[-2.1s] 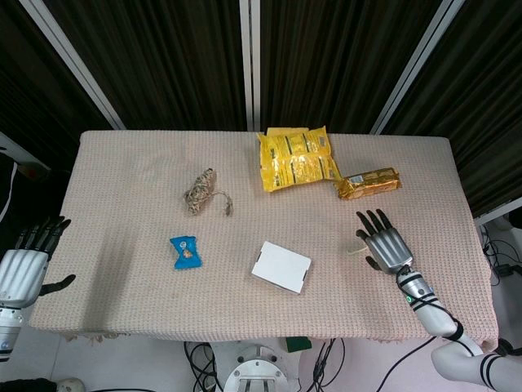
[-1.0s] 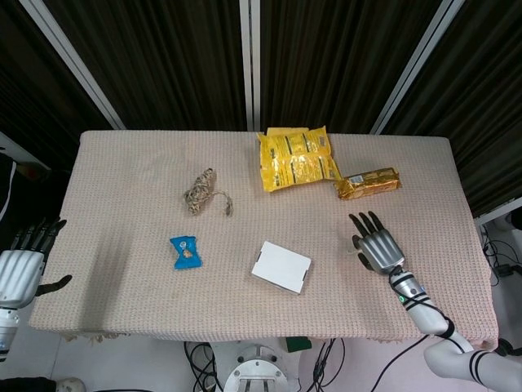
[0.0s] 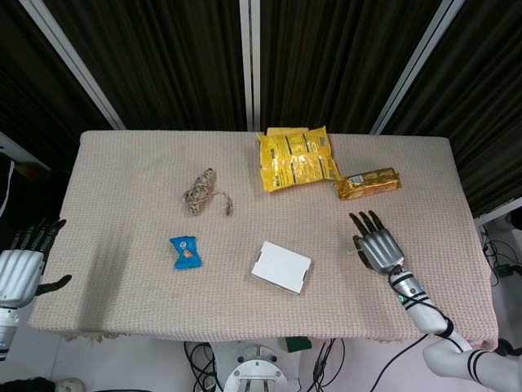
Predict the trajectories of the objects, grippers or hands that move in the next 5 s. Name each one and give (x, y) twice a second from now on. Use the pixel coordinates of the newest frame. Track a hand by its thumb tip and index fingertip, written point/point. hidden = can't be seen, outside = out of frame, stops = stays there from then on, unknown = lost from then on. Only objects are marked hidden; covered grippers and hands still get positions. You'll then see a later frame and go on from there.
light green sticky note strip: (360, 249) (345, 245) (302, 253) (291, 255) (289, 256) (288, 258) (289, 262) stops
right robot hand: (360, 251)/(357, 247) (343, 248)/(341, 244) (301, 253)/(295, 247) (289, 257)/(283, 252) (288, 259)/(282, 254) (288, 260)/(281, 254) (292, 267)/(282, 256) (293, 275)/(284, 261) (290, 278)/(286, 265) (286, 278)/(284, 268) (283, 281)/(282, 271)

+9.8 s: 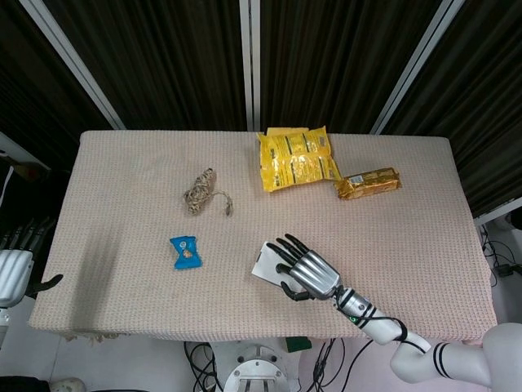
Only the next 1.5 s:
right robot hand: (282, 282)/(279, 272) (287, 276)/(284, 266) (306, 270)/(305, 250) (374, 256)/(387, 207)

